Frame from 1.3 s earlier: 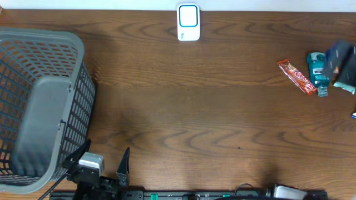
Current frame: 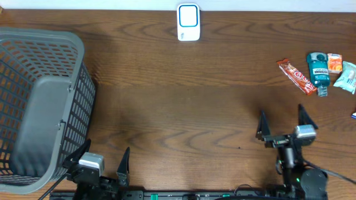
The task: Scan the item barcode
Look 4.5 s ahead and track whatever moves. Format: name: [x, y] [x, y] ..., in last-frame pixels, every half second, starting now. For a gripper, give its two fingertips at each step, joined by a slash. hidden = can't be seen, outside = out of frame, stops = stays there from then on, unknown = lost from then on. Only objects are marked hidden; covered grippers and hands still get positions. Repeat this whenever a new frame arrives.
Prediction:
left gripper: [90, 139]/[129, 147] [90, 139]/[129, 147] [90, 139]/[129, 147] [90, 139]/[129, 147] [90, 137]/[130, 145] [92, 125]/[132, 136] [90, 112]/[123, 112] stops
right gripper: [261, 110]/[300, 104] [257, 112]/[291, 109] [255, 113]/[288, 111] stops

